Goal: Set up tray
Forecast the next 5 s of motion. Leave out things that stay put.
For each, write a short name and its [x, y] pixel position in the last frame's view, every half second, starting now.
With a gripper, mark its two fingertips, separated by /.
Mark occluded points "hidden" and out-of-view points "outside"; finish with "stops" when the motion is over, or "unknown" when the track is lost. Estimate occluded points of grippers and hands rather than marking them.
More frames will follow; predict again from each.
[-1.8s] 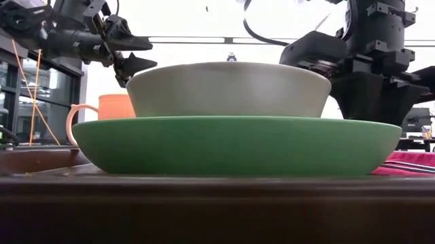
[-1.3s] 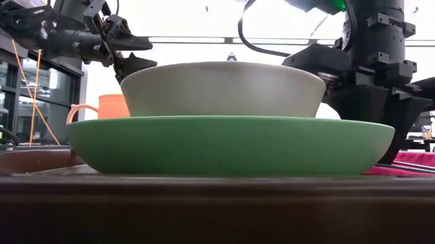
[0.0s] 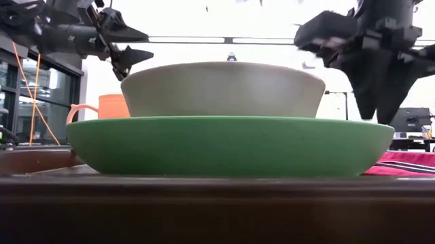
robot's left gripper: [155, 56]/[149, 38] [137, 51]/[131, 31] [122, 77]/[122, 59] [108, 94]/[116, 73] [95, 106]/[112, 87] [70, 130]/[95, 117] [65, 130]/[91, 118] [63, 129]/[90, 117] [51, 129]/[81, 118] [52, 130]/[83, 121] [71, 148]/[100, 139]
robot's right gripper: [367, 123]/[378, 125] [321, 78]/[328, 81] [300, 65]/[305, 68] [284, 49]/[288, 52] [281, 53]/[285, 55] [286, 55]/[289, 57] [313, 29]/[316, 31] [327, 35]/[329, 39] [328, 57]/[329, 61] [326, 75]/[327, 79] [328, 67]/[329, 72]

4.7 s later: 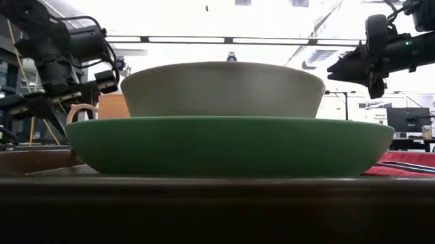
robot's left gripper: [64, 136]/[93, 126] [75, 149]/[103, 141] [71, 157]/[100, 153] [62, 164]/[92, 163] [50, 164]/[81, 165] [50, 165]/[81, 165] [51, 165]/[81, 165] [54, 165]/[73, 166] [62, 166]/[67, 166] [67, 163]/[74, 164] [90, 154]/[95, 154]
robot's right gripper: [326, 72]/[328, 76] [328, 66]/[329, 71] [328, 66]/[329, 71] [328, 66]/[329, 71] [328, 64]/[329, 69] [328, 64]/[329, 69] [328, 64]/[329, 69] [328, 64]/[329, 69] [328, 65]/[329, 69] [328, 64]/[329, 69] [328, 60]/[328, 65]

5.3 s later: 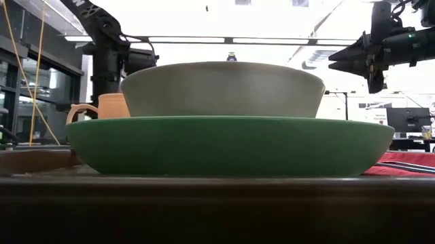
robot's left gripper: [104, 146]/[109, 146] [147, 121]/[150, 120] [184, 95]/[186, 93] [220, 89]/[222, 86] [247, 84]/[250, 81] [250, 84]/[252, 81] [249, 84]/[252, 81] [250, 84]/[252, 81] [249, 84]/[252, 81] [250, 84]/[252, 81] [246, 87]/[248, 85]
robot's right gripper: [328, 60]/[328, 65] [328, 61]/[329, 66] [320, 53]/[320, 58] [303, 51]/[303, 57] [290, 61]/[290, 67] [262, 69]/[264, 76] [253, 74]/[256, 85] [254, 76]/[259, 88] [253, 72]/[258, 84] [251, 75]/[256, 87] [237, 80]/[242, 91]

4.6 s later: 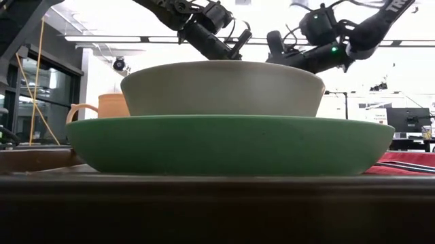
beige knife: hidden hidden hidden hidden hidden hidden hidden hidden hidden [332, 54] [349, 46]
robot's left gripper: [250, 84]/[252, 81] [246, 88]/[248, 85] [244, 89]/[247, 86] [244, 88]/[247, 85] [245, 88]/[247, 85] [245, 88]/[248, 85] [242, 90]/[253, 80] [219, 96]/[235, 84] [195, 101]/[213, 94] [194, 101]/[211, 95] [191, 101]/[209, 96]
robot's right gripper: [248, 78]/[253, 90] [237, 82]/[243, 93] [239, 84]/[242, 91] [242, 90]/[243, 91] [243, 91]/[243, 92] [243, 91]/[243, 92] [243, 91]/[244, 92] [245, 91]/[246, 92] [262, 80]/[262, 81] [306, 66]/[306, 67] [345, 46]/[346, 47]

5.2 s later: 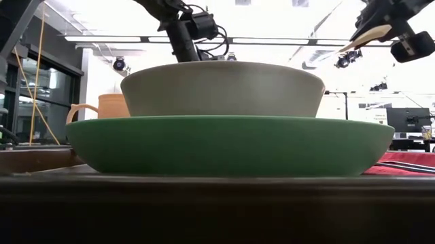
beige knife: [361, 41] [369, 41] [369, 52] [390, 61] [398, 63] [392, 60] [384, 58] [387, 59] [398, 74] [406, 95] [412, 116]
robot's left gripper: [193, 102]/[210, 97] [199, 117]/[216, 111] [194, 92]/[208, 80] [198, 63]/[210, 44] [190, 74]/[201, 56] [167, 83]/[174, 63] [149, 86]/[154, 66] [141, 70]/[141, 46] [140, 72]/[140, 47] stops
robot's right gripper: [350, 43]/[351, 44] [360, 42]/[361, 43] [349, 56]/[350, 58] [370, 66]/[371, 67] [390, 74]/[391, 75] [383, 66]/[384, 67] [373, 58]/[374, 59] [367, 60]/[368, 62] [391, 74]/[392, 76] [404, 85]/[406, 87] [434, 105]/outside

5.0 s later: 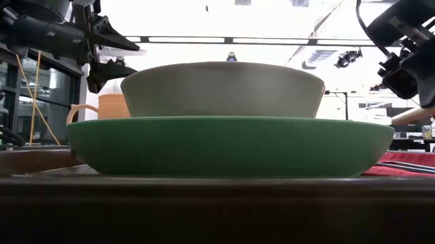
beige knife: [412, 116] [413, 146] [413, 155] [412, 160] stops
robot's left gripper: [138, 74]/[139, 49] [138, 73]/[138, 47] [138, 72]/[137, 47] [138, 72]/[137, 46] [138, 72]/[137, 46] [138, 72]/[137, 46] [138, 70]/[136, 44] [137, 62]/[136, 36] [126, 29]/outside [121, 30]/[107, 1] [121, 31]/[105, 6]
robot's right gripper: [434, 105]/outside outside outside outside outside outside [360, 65]/[368, 75] [326, 35]/[328, 44] [342, 23]/[342, 31] [359, 2]/[355, 10] [371, 3]/[366, 11]

